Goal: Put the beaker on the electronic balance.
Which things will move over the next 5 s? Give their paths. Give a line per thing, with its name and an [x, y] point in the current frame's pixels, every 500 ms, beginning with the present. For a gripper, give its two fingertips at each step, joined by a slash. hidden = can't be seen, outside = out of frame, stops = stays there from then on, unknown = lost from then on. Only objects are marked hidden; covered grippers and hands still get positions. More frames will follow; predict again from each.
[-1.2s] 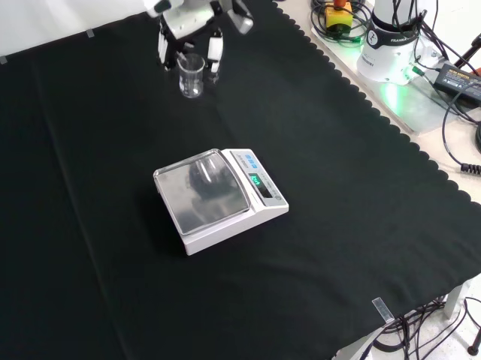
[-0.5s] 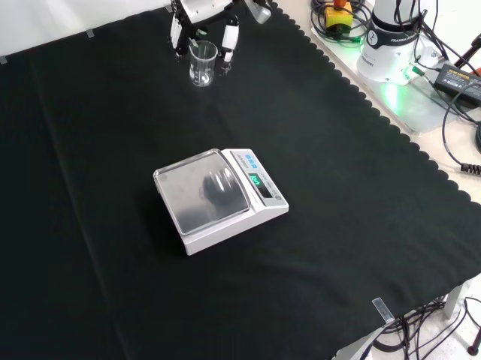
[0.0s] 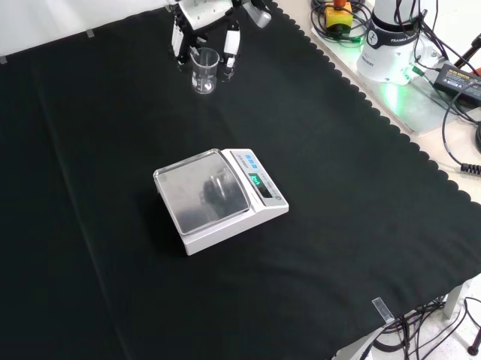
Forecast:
clear glass beaker: [204, 71] [202, 86] [198, 115] [200, 152] [203, 172] [205, 180] stops
robot gripper: [183, 68]/[225, 79] [181, 84]/[223, 93] [178, 113]/[218, 122] [180, 153]/[217, 158] [185, 175]/[219, 177] [188, 184]/[220, 187] [186, 183]/[218, 185] [188, 182]/[219, 185] [174, 181]/[221, 185] [168, 164]/[225, 171] [165, 145]/[228, 154]

